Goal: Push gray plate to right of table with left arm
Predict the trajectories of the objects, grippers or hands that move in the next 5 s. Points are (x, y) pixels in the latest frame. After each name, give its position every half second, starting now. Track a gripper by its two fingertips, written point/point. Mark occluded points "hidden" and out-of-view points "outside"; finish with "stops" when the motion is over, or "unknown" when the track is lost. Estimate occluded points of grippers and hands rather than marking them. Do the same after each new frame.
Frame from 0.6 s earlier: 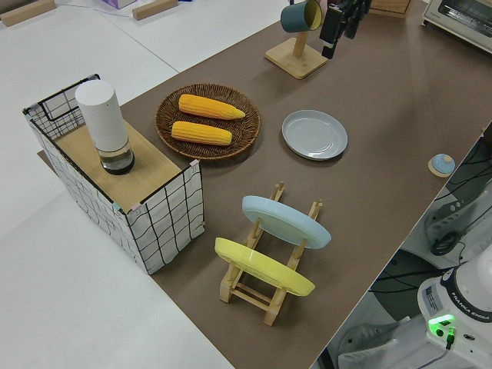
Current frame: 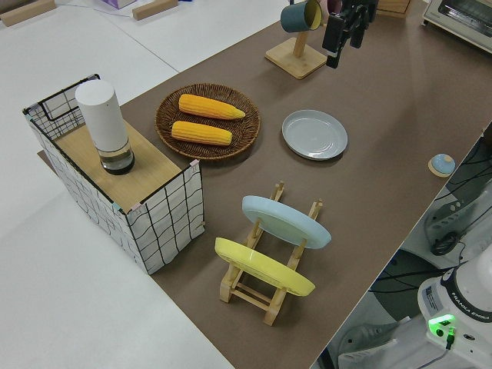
gray plate: (314, 135) (314, 135) (314, 135) (314, 135) (314, 135) (314, 135) (314, 135) (314, 135) (314, 135) (318, 134) (324, 133)
black robot gripper: (331, 67)/(355, 47) (328, 76)/(351, 55) (326, 86)/(346, 64) (323, 96)/(342, 73) (317, 119)/(334, 95) (319, 136)/(335, 111) (321, 152)/(336, 128) (319, 160)/(333, 136) (317, 168)/(331, 144) (318, 168)/(329, 148) (321, 163)/(329, 150)

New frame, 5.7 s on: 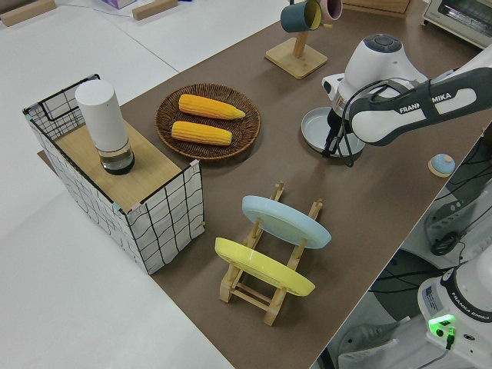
gray plate: (333, 132) (345, 124) (359, 112) (373, 100) (387, 88) (400, 77) (403, 75) stops
black robot gripper: (325, 156)/(328, 152) (339, 147)/(342, 143) (355, 135)/(358, 131) (372, 121)/(374, 117) (388, 107)/(391, 104) (403, 97)/(405, 94) (406, 94)/(410, 87) (405, 92)/(412, 81) (401, 86)/(411, 72) (390, 70)/(401, 56) (373, 52)/(385, 37)

